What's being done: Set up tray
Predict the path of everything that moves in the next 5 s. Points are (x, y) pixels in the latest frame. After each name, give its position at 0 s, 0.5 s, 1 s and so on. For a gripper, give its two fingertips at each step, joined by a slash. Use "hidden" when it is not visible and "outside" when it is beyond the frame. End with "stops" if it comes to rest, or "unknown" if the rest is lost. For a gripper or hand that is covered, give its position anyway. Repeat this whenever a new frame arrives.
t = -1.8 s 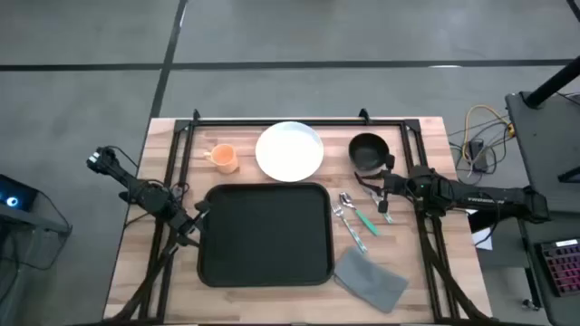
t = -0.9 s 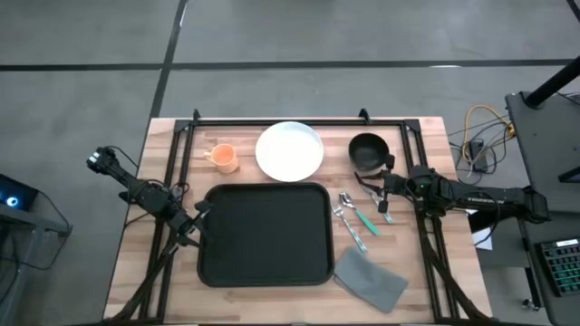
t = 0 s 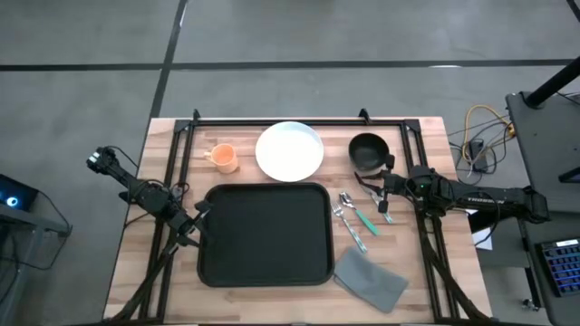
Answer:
robot's left gripper: (212, 244)/(207, 249) (212, 244)/(207, 249) (212, 244)/(207, 249) (212, 244)/(208, 249) (212, 244)/(208, 249) (212, 244)/(207, 249) (219, 226)/(217, 232) (207, 164)/(209, 169) (202, 157)/(205, 162) (193, 147)/(199, 153) (190, 145)/(201, 155)

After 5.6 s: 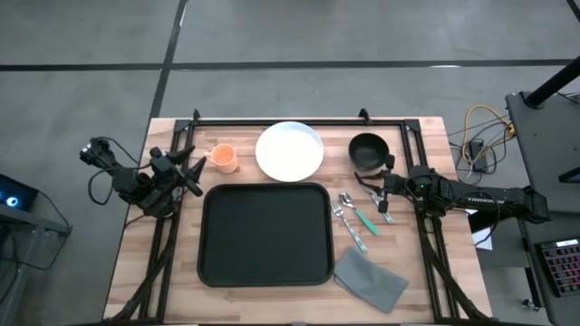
orange mug: (223, 158) (223, 158) (223, 158) (223, 158) (223, 158) (223, 158) (223, 159) (222, 161) (227, 169) (230, 180) (227, 192)
robot's left gripper: (195, 149)/(205, 159) (197, 152)/(206, 161) (224, 143)/(231, 151) (231, 152)/(236, 159) (227, 153)/(233, 159) (227, 155)/(233, 161) (228, 157)/(232, 161) (229, 161)/(229, 161) (236, 168)/(236, 168) (238, 185)/(238, 185) (233, 198)/(233, 198)

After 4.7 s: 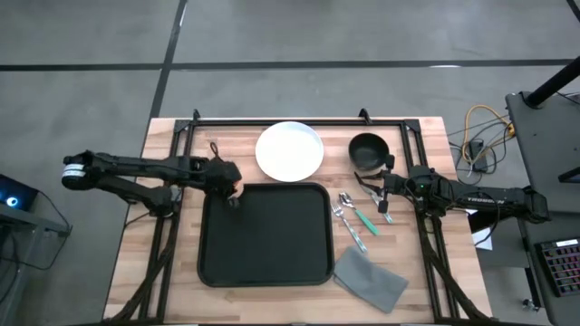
orange mug: (229, 186) (226, 197) stops
robot's left gripper: (234, 190)/(234, 190) (230, 200)/(230, 200) (225, 200)/(225, 200) (225, 200)/(225, 201) (223, 200)/(224, 202) (224, 199)/(225, 202) (229, 196)/(230, 199) (231, 196)/(232, 199) (249, 202)/(248, 206) (243, 198)/(243, 202) (233, 194)/(232, 198)

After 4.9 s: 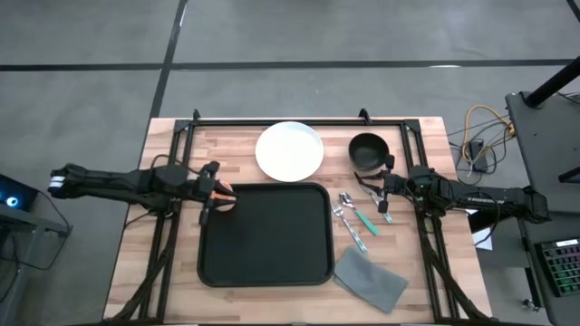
white plate: (289, 151) (289, 151) (289, 151) (289, 151) (289, 151) (289, 151) (289, 151) (289, 151) (289, 151) (290, 150) (306, 135)
robot's left gripper: (234, 195)/(234, 199) (229, 192)/(228, 196) (220, 189)/(220, 194) (221, 189)/(221, 193) (221, 189)/(221, 193) stops
robot's right gripper: (359, 182)/(359, 179) (359, 182)/(359, 179) (359, 182)/(359, 178) (359, 177)/(360, 173) (356, 174)/(357, 169) (343, 174)/(343, 166) (320, 168)/(319, 160) (317, 175)/(315, 168) (315, 175)/(313, 169) (313, 172)/(312, 170) (311, 164)/(311, 164)

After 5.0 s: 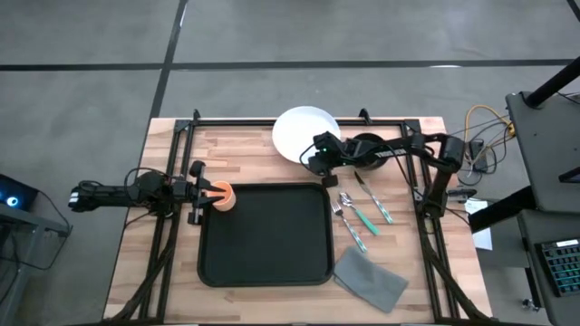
white plate: (306, 135) (299, 143) (290, 166) (281, 192) (271, 213) (258, 231) (248, 241) (242, 243) (237, 243) stops
robot's left gripper: (225, 192)/(225, 196) (225, 192)/(225, 196) (226, 193)/(226, 197) (226, 193)/(226, 197) (227, 193)/(227, 197) (230, 195)/(229, 199) (232, 197)/(232, 201) (235, 199)/(234, 203) stops
robot's right gripper: (311, 164)/(311, 164) (309, 172)/(309, 172) (308, 195)/(308, 195) (309, 217)/(309, 217) (307, 231)/(307, 231) (293, 250)/(293, 250) (279, 255)/(279, 255) (276, 256)/(276, 256) (273, 257)/(273, 257) stops

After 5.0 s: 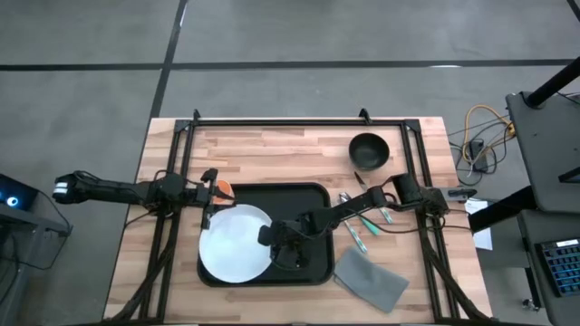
robot's right gripper: (271, 257)/(271, 257) (272, 258)/(269, 256) (274, 258)/(270, 255) (274, 252)/(270, 250) (285, 240)/(281, 237) (304, 210)/(301, 206) (317, 197)/(316, 192) (343, 186)/(342, 181) (364, 172)/(364, 167) (364, 175)/(364, 170) (363, 168)/(364, 164)

